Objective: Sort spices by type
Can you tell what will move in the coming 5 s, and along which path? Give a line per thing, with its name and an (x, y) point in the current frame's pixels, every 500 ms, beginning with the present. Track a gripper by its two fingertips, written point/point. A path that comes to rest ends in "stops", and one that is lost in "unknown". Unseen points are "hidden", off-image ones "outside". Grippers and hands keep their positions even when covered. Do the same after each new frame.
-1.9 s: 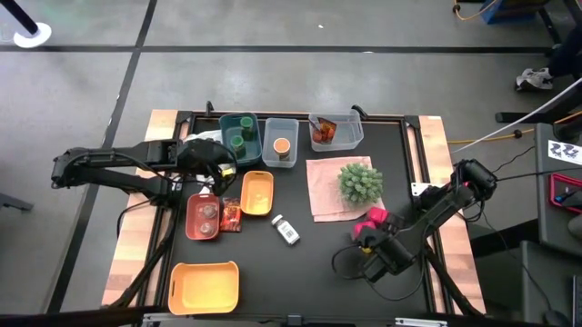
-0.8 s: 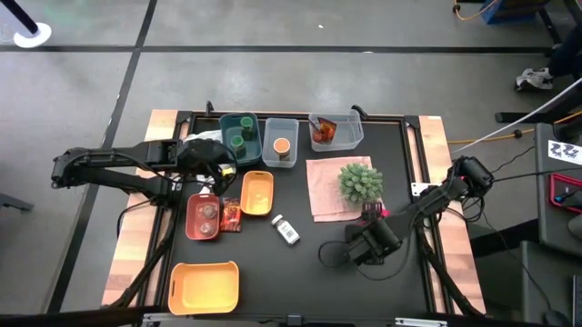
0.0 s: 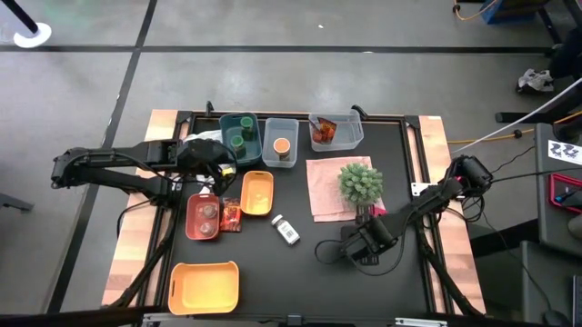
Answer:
pink-lidded spice jar: hidden (335, 221) (291, 192) (277, 185) (269, 183) (262, 181) stops
robot's left gripper: (234, 163)/(239, 175) (234, 163)/(239, 175) (235, 162)/(239, 175) (245, 165)/(251, 177) (246, 167)/(253, 179) (245, 171)/(253, 181) (244, 172)/(251, 182) (244, 171)/(251, 182) (244, 171)/(252, 182) (243, 169)/(250, 180) (239, 167)/(245, 179)
robot's right gripper: (360, 242)/(359, 228) (338, 235)/(337, 221) (295, 199)/(295, 185) (271, 185)/(272, 172) (266, 187)/(267, 174) (265, 186)/(266, 173) (265, 186)/(266, 173) (264, 186)/(265, 173) (262, 186)/(264, 170) (264, 185)/(266, 167) (303, 195)/(305, 177)

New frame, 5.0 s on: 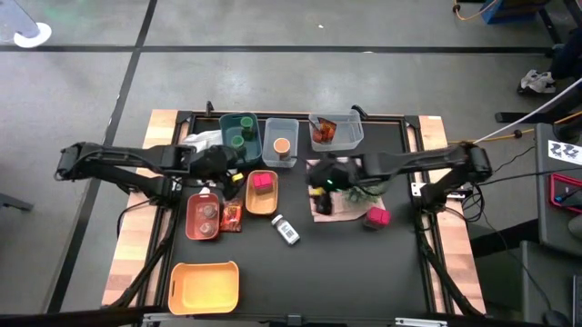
pink-lidded spice jar: (376, 218) hidden hidden hidden hidden hidden (318, 213) (295, 201) (272, 192) (266, 192) (266, 193)
robot's left gripper: (239, 167)/(245, 179) (240, 172)/(246, 184) (240, 173)/(246, 184) (240, 173)/(246, 184) (240, 173)/(246, 184) (240, 173)/(246, 184) (240, 173)/(246, 184) (240, 173)/(246, 184) (241, 177)/(249, 187) (244, 185)/(252, 195) (245, 186)/(254, 196)
robot's right gripper: (303, 195)/(305, 177) (368, 218)/(372, 200) (380, 226)/(384, 209) (380, 227)/(384, 210) (375, 224)/(379, 208) (375, 228)/(378, 216) (346, 231)/(347, 218) (294, 207)/(295, 192) (270, 198)/(271, 184) stops

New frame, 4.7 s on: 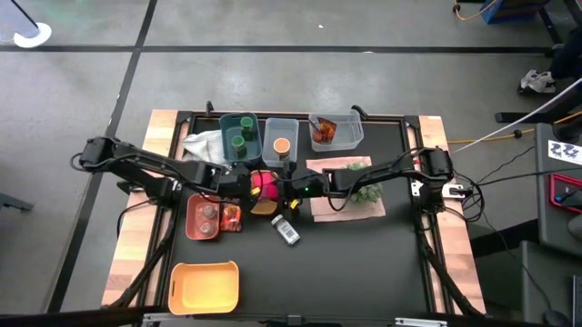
robot's left gripper: (244, 186)/(253, 195) (245, 186)/(254, 196) (243, 186)/(252, 196) (242, 186)/(251, 196) (242, 186)/(251, 196) (235, 196)/(240, 208) (228, 206)/(232, 218) (231, 211)/(233, 224) (230, 213)/(230, 226) (232, 217)/(232, 223) (233, 219)/(233, 219)
robot's right gripper: (270, 199)/(269, 185) (269, 199)/(269, 185) (268, 200)/(268, 186) (267, 201)/(266, 188) (267, 202)/(267, 184) (267, 199)/(267, 181) (272, 196)/(273, 177) (272, 196)/(273, 177) (273, 193)/(274, 174) (273, 193)/(275, 174) (273, 200)/(274, 182)

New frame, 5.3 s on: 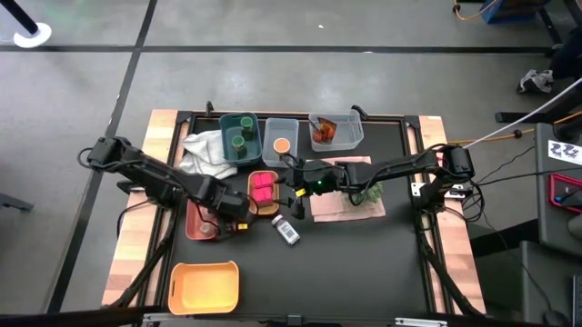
red spice packet: hidden (247, 205) (266, 198) (269, 197) (272, 196) (278, 190) (293, 165) (308, 139) (324, 127) (324, 129) (327, 132)
robot's left gripper: (232, 218)/(232, 218) (242, 208)/(242, 209) (265, 199)/(265, 200) (274, 196)/(274, 197) (274, 196)/(275, 198) (275, 193)/(275, 196) (274, 185)/(276, 196) (270, 185)/(272, 195) (270, 183)/(272, 193) stops
robot's right gripper: (273, 200)/(274, 183) (272, 200)/(275, 183) (270, 196)/(274, 179) (267, 191)/(271, 175) (269, 183)/(270, 181) (269, 182)/(269, 182) (272, 169)/(272, 169) (292, 132)/(292, 132) (325, 112)/(326, 112) (330, 119)/(330, 119) (326, 121)/(326, 120)

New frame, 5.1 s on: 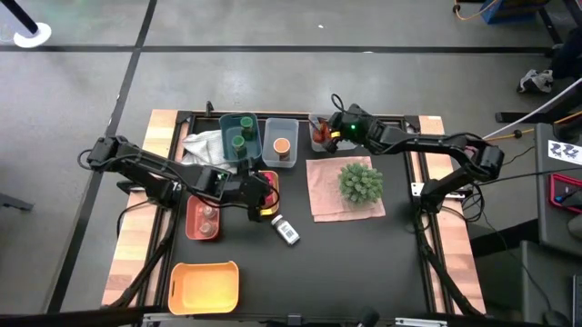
red spice packet: (327, 133) (328, 133) (329, 133) (333, 133) (337, 133) stops
robot's left gripper: (270, 180)/(272, 191) (270, 180)/(272, 191) (270, 180)/(272, 191) (270, 180)/(272, 191) (270, 180)/(272, 191) (271, 185)/(272, 196) (270, 186)/(272, 196) (270, 186)/(273, 196) (269, 192)/(273, 201) stops
robot's right gripper: (326, 122)/(327, 122) (326, 123)/(327, 122) (325, 126)/(325, 125) (323, 128)/(327, 122) (323, 131)/(328, 126) (314, 158)/(314, 153) (307, 187)/(306, 175) (301, 218)/(302, 203) (296, 237)/(300, 221) (284, 236)/(291, 220) (283, 238)/(289, 223)

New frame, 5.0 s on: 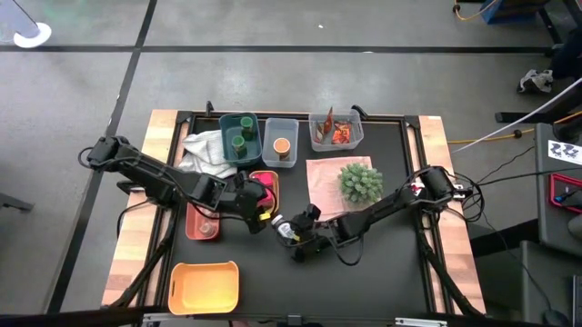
white-capped spice bottle: (286, 229) (283, 231) (281, 232) (275, 235) (272, 238) (271, 237) (274, 233) (277, 230) (280, 229) (291, 221) (307, 207)
robot's left gripper: (268, 196)/(272, 206) (268, 197)/(271, 206) (267, 208)/(269, 218) (257, 229)/(258, 239) (258, 230)/(259, 240) (253, 236)/(253, 247) (243, 239)/(244, 249) (249, 233)/(250, 243) (255, 227)/(257, 236) (263, 224)/(264, 233) (283, 216)/(285, 230)
robot's right gripper: (283, 238)/(289, 223) (286, 241)/(292, 227) (286, 241)/(290, 230) (276, 246)/(277, 233) (276, 246)/(278, 233) (276, 246)/(277, 233) (279, 242)/(280, 229) (285, 239)/(286, 225) (286, 238)/(287, 225) (297, 231)/(298, 217) (314, 218)/(315, 204)

